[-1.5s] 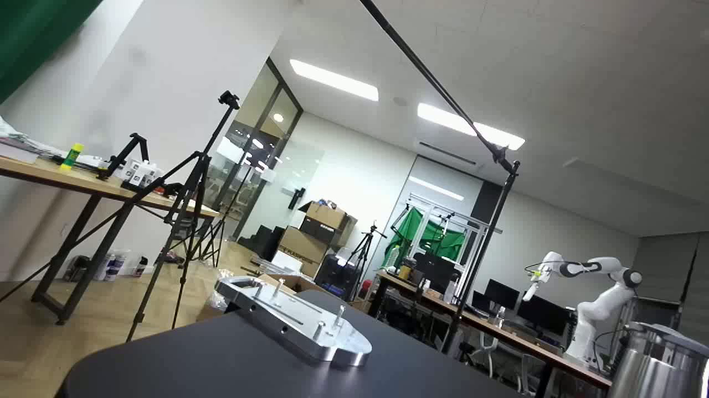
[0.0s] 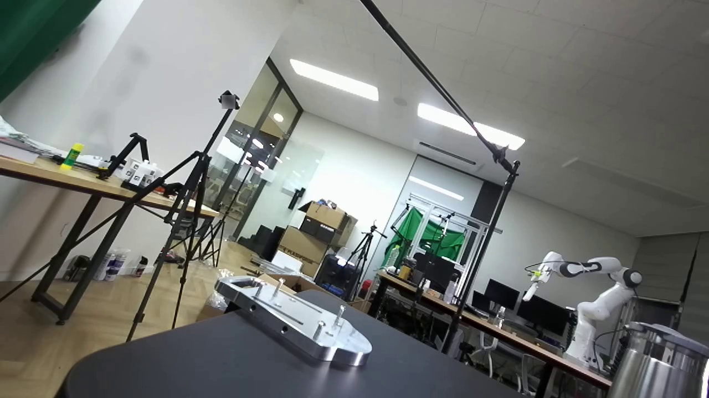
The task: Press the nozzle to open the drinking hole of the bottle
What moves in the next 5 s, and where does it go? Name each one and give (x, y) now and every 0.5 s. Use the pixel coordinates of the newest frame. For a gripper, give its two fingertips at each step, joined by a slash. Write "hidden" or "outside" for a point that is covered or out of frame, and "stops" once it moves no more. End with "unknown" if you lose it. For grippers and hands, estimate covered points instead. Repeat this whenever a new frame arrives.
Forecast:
black robot gripper: outside outside outside outside outside outside (667, 311)/(673, 313) (651, 319)/(658, 321) (650, 323)/(657, 324) (657, 324)/(664, 325) (664, 325)/(670, 326)

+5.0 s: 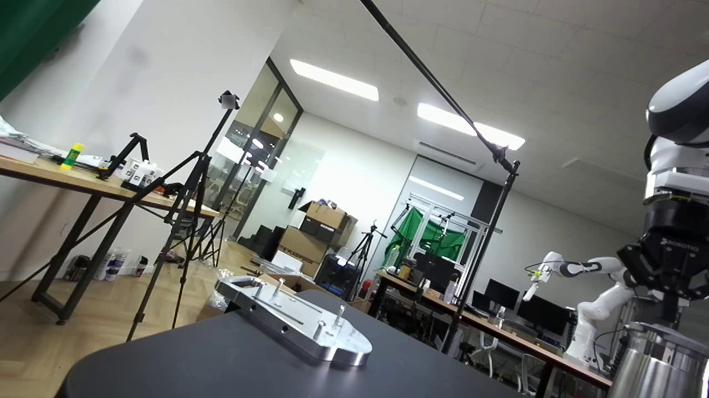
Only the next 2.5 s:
black robot gripper: (664, 325)/(670, 326) (667, 329)/(673, 330) (670, 332)/(677, 334) (670, 317)/(683, 320) (668, 288)/(692, 295) (665, 259)/(701, 269)

